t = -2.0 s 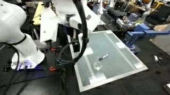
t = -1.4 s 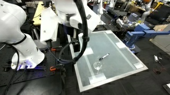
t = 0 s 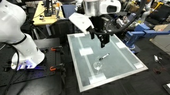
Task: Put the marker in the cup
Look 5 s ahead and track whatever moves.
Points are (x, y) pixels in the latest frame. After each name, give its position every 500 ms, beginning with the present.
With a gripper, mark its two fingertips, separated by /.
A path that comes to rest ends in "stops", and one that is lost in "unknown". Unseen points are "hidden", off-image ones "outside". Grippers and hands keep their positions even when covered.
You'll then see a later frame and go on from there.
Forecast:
gripper: (103, 46)/(94, 39) (109, 46)/(99, 40) (109, 46)/(99, 41) (111, 50)/(102, 45) (109, 54)/(101, 50) (108, 55)/(100, 50) (108, 55)/(100, 51) (110, 57)/(102, 52) (108, 57)/(104, 53) (106, 56)/(105, 55) (106, 56)/(105, 55)

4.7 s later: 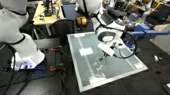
white marker with black cap: (104, 57) (106, 55) (107, 52) (109, 50) (110, 49) (110, 49) (113, 48) (115, 46) (112, 46) (110, 46) (108, 47)
gripper: (106, 56)/(105, 55) (107, 56)/(105, 55) (108, 53)/(107, 52) (111, 50)/(110, 49) (112, 48)/(110, 48) (112, 49)/(111, 48) (114, 48)/(113, 47) (117, 45)/(116, 44) (114, 45)/(114, 45) (110, 45)/(111, 45) (109, 45)/(110, 46)

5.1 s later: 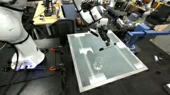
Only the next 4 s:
white marker with black cap: (108, 47) (106, 47) (106, 50) (106, 52) (104, 55) (101, 60) (101, 63) stops
gripper: (108, 46)/(109, 46) (106, 46)/(107, 46) (106, 49)/(108, 49) (106, 51)/(107, 51) (104, 54)/(106, 54) (102, 55)/(105, 56) (99, 54)/(108, 55) (99, 49)/(110, 50) (100, 44)/(111, 44)

